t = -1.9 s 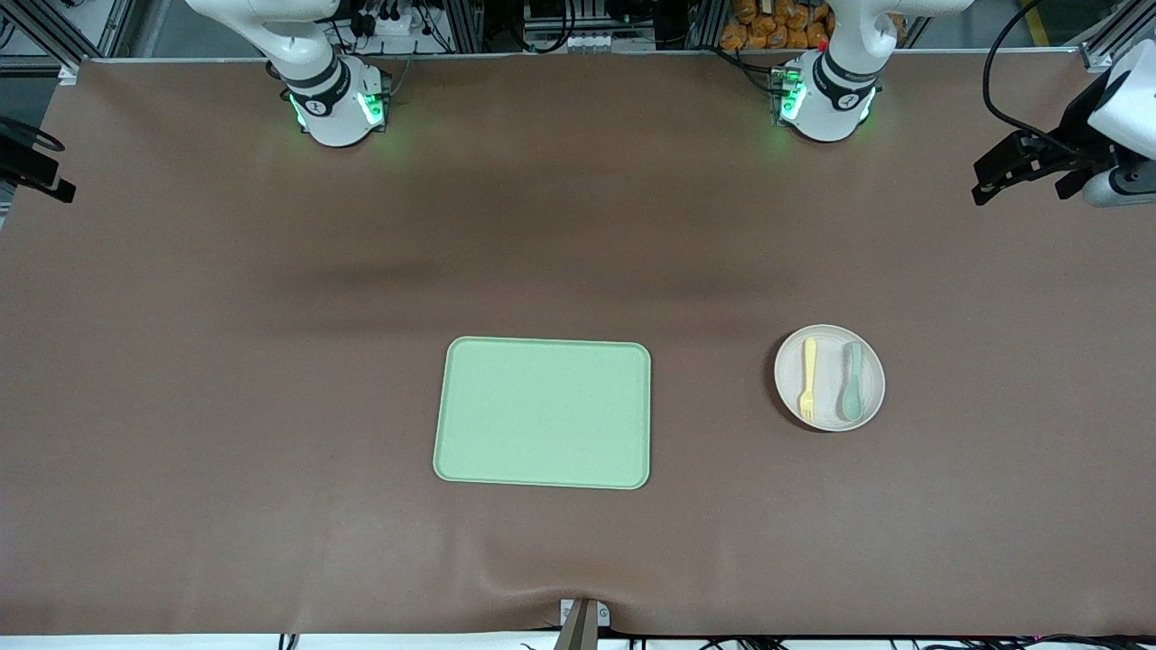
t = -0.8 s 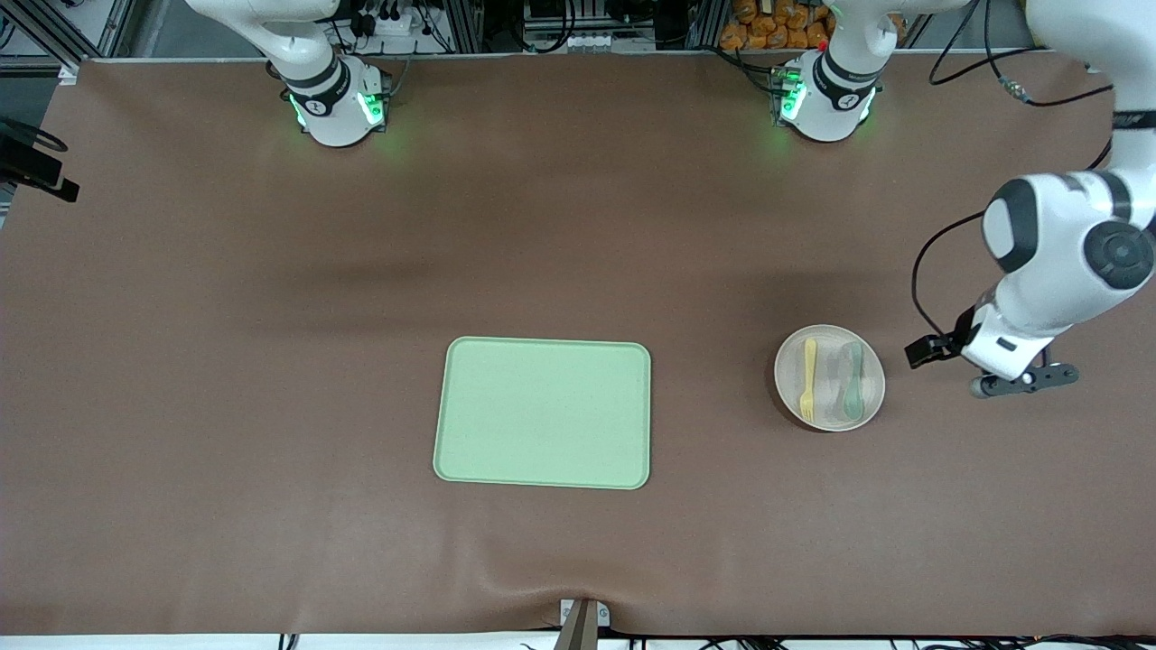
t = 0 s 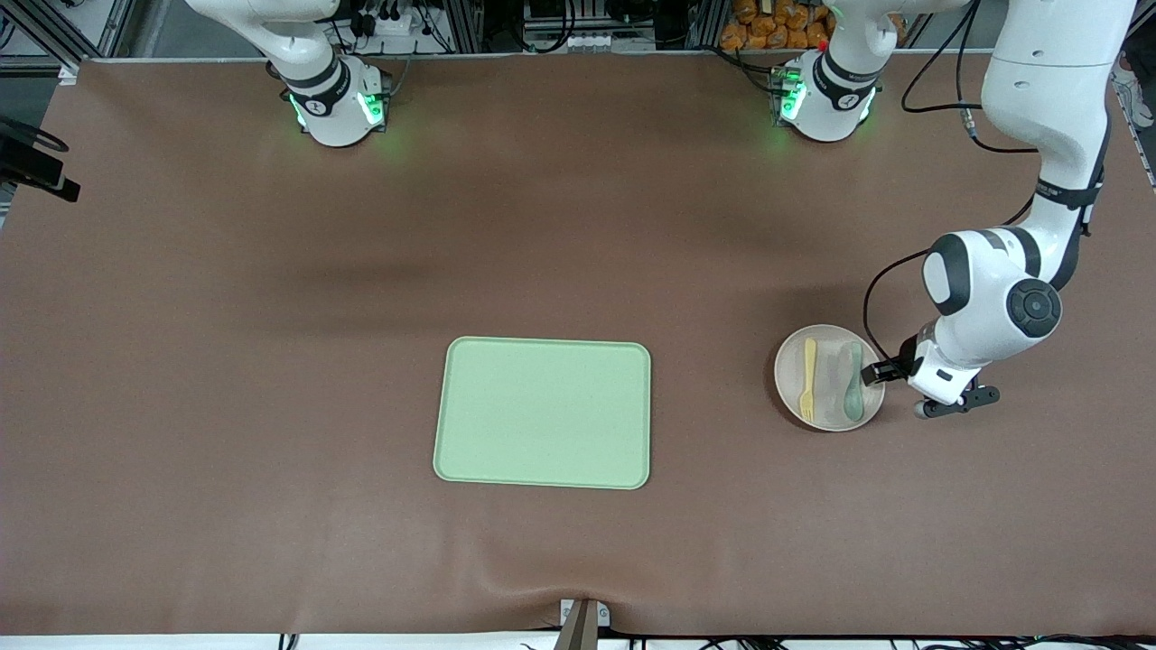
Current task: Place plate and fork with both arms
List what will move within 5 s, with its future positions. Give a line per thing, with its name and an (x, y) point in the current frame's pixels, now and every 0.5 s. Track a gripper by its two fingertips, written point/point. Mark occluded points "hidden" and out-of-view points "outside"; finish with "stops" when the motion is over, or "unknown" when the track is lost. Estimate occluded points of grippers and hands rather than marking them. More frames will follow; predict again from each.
round beige plate: (829, 377) (829, 377) (829, 377) (817, 384) (765, 407) (706, 420) (632, 411) (580, 406) stops
yellow fork: (807, 379) (807, 379) (807, 379) (796, 384) (749, 411) (693, 427) (619, 417) (568, 411) stops
pale green spoon: (853, 381) (853, 381) (853, 381) (841, 387) (792, 406) (734, 417) (659, 409) (607, 407) stops
robot's left gripper: (866, 382)/(896, 374) (866, 383)/(894, 376) (876, 381)/(895, 376) (870, 379)/(874, 378) (839, 393)/(841, 392) (742, 403)/(744, 402) (646, 390)/(648, 390) (627, 398)/(629, 398) (649, 413)/(683, 411) (859, 334)/(925, 325) (947, 258)/(1018, 244)
robot's right gripper: (1, 191)/(76, 195) (4, 191)/(78, 195) (6, 192)/(80, 196) (7, 193)/(81, 197) (8, 193)/(82, 197) (10, 195)/(83, 198) (15, 196)/(87, 200) (16, 196)/(88, 200) (48, 208)/(118, 209) (234, 298)/(294, 285) (395, 367)/(447, 346)

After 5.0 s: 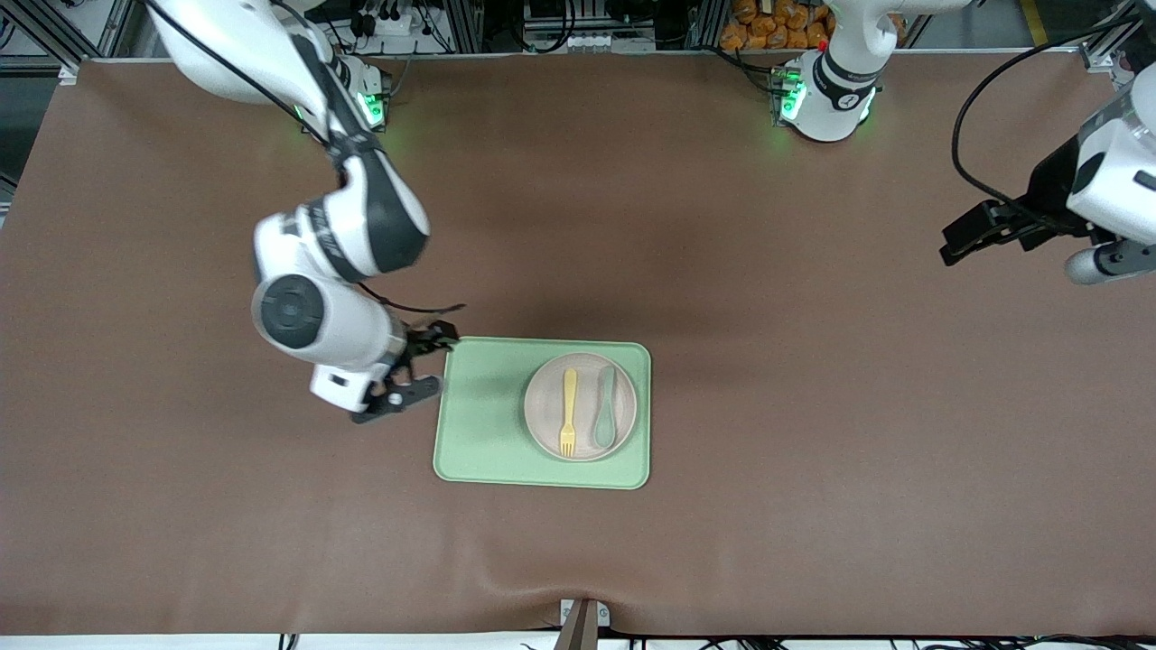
robot's left gripper: (946, 259)/(1017, 245) (974, 250)/(1046, 234) (985, 246)/(1060, 229) stops
robot's right gripper: (392, 366)/(444, 345) (502, 388)/(548, 364) (526, 408)/(572, 388) (542, 394)/(588, 377) (543, 395)/(588, 379) (546, 397)/(590, 381) (542, 401)/(586, 383) (550, 400)/(584, 386) (564, 398)/(573, 394) stops

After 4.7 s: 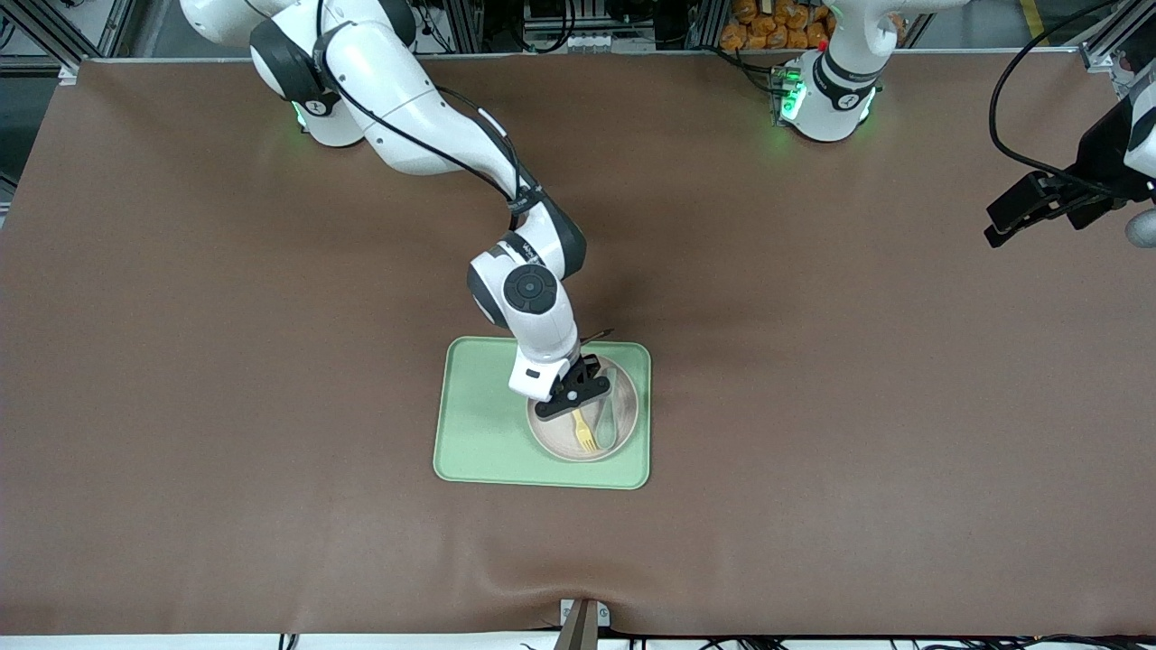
yellow fork: (576, 412) (571, 411) (565, 410) (510, 415) (485, 412) (473, 417) stops
robot's left gripper: (993, 241)/(1068, 224) (990, 240)/(1065, 224) (988, 241)/(1063, 224) (983, 241)/(1058, 225) (977, 241)/(1052, 225) (976, 241)/(1051, 225) (969, 240)/(1044, 225) stops
robot's right gripper: (564, 398)/(574, 394) (566, 399)/(576, 395) (561, 389)/(572, 385) (500, 400)/(511, 398) (479, 393)/(490, 393) (470, 399)/(480, 400) (456, 392)/(487, 395) (390, 363)/(442, 367) (267, 342)/(323, 340) (134, 307)/(195, 303) (58, 222)/(128, 218)

